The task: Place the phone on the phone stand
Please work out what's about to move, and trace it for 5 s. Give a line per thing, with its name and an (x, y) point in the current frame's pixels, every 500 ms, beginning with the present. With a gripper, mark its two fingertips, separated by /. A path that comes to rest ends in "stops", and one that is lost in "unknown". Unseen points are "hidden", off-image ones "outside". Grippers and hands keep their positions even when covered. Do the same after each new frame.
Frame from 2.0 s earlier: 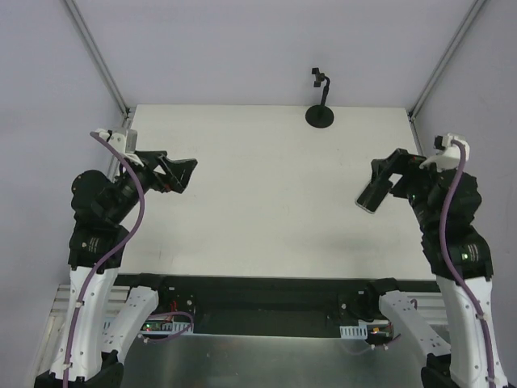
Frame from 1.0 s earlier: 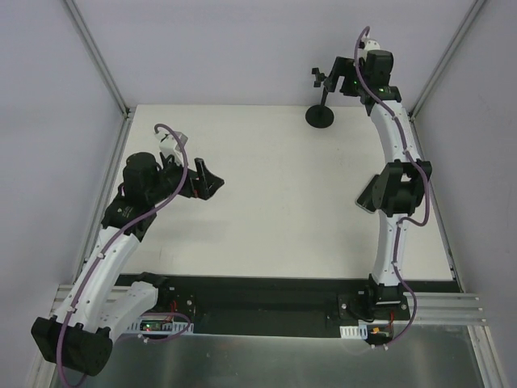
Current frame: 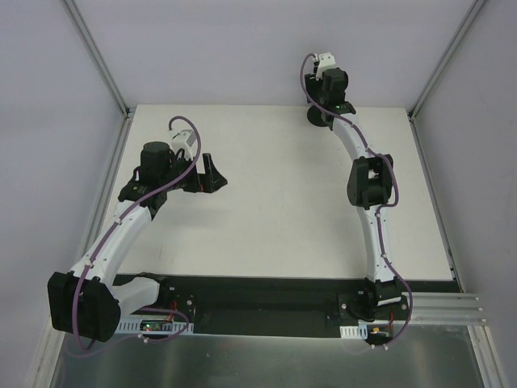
black phone stand: (322, 100) (323, 100) (305, 148) (281, 198) (284, 205) stops
robot's left gripper: (205, 177)/(227, 180) (206, 177)/(228, 180) (219, 176)/(236, 176) (241, 159)/(254, 161) (239, 167)/(251, 169) (241, 170)/(253, 171) (248, 163)/(264, 162) (243, 151)/(263, 157) (246, 157)/(265, 166) stops
robot's right gripper: (312, 89)/(328, 85) (318, 86)/(323, 85) (307, 129)/(311, 127) (283, 185)/(288, 177) (320, 180)/(347, 176) (365, 166)/(389, 181) (363, 186)/(386, 199) (364, 196)/(381, 207) (363, 196)/(380, 207) (358, 194)/(381, 207) (362, 197)/(379, 207)

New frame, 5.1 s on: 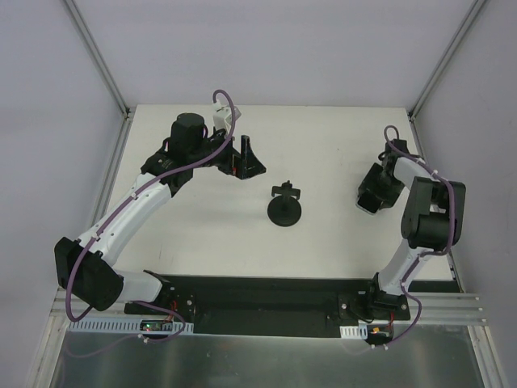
black smartphone: (375, 194) (363, 177) (345, 158) (297, 160) (260, 168) (254, 174) (259, 185) (264, 194) (266, 198) (260, 195) (247, 183)
robot's left gripper: (248, 159)/(266, 168) (250, 161)/(268, 171) (262, 167)/(276, 178) (245, 156)/(261, 175) (255, 162)/(264, 171) (261, 169)/(261, 170) (270, 186)/(270, 188) (275, 197)/(275, 199) (274, 191)/(274, 198) (273, 193)/(273, 194) (247, 166)/(249, 168)
robot's right gripper: (362, 196)/(378, 206) (352, 193)/(370, 202) (333, 168)/(353, 169) (281, 182)/(303, 174) (246, 187)/(268, 174) (243, 190)/(268, 174) (266, 208)/(279, 189) (258, 216)/(260, 213) (263, 221)/(263, 219) (258, 226)/(259, 224) (282, 197)/(310, 191)

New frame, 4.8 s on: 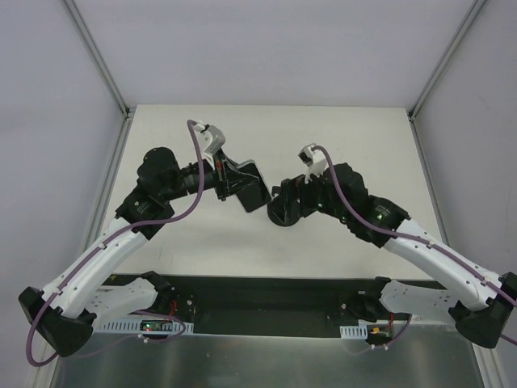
black phone stand: (284, 205) (284, 205) (282, 202) (282, 202) (281, 202) (274, 204) (269, 215) (267, 217) (266, 209) (273, 211) (274, 208)
black smartphone: (250, 186) (239, 177) (240, 178) (241, 179) (244, 182) (265, 205) (285, 209) (289, 209) (278, 201) (275, 197) (273, 194)
robot's left gripper: (258, 174)/(259, 176) (245, 164)/(246, 166) (246, 165)/(248, 167) (247, 166)/(249, 167) (249, 167)/(250, 169) (276, 203)/(276, 205) (299, 207)/(298, 209) (301, 207)/(300, 209) (286, 197)/(286, 199) (274, 189)/(275, 191) (281, 199)/(282, 201)
robot's right gripper: (269, 204)/(292, 193) (301, 200)/(316, 199) (292, 197)/(304, 196) (289, 193)/(299, 192) (294, 191)/(296, 191) (291, 194)/(292, 194) (286, 198)/(286, 198) (285, 200)/(286, 200) (283, 194)/(283, 194) (287, 197)/(287, 197) (294, 210)/(294, 210)

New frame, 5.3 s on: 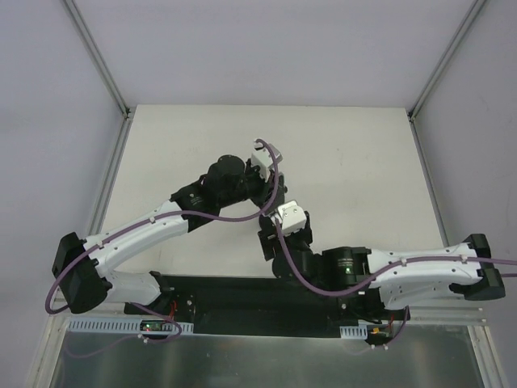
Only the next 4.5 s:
black phone stand: (273, 205) (259, 218) (263, 237) (222, 229) (164, 230) (128, 244) (117, 240) (113, 240) stops
black smartphone: (272, 192) (259, 208) (260, 225) (219, 215) (161, 210) (118, 217) (103, 213) stops
robot's left gripper: (276, 184)/(277, 186) (267, 196)/(269, 198) (272, 223)/(272, 225) (240, 196)/(242, 198) (142, 183)/(145, 182) (88, 210)/(89, 208) (78, 209)/(79, 206) (75, 211)/(75, 209) (67, 222)/(76, 191) (117, 143)/(138, 122)
robot's right gripper: (263, 229)/(287, 218) (281, 229)/(302, 208) (262, 245)/(269, 224) (272, 227)/(289, 204) (282, 227)/(302, 206) (281, 230)/(300, 210) (283, 232)/(302, 212) (281, 234)/(300, 214) (281, 234)/(300, 214) (297, 213)/(324, 203)

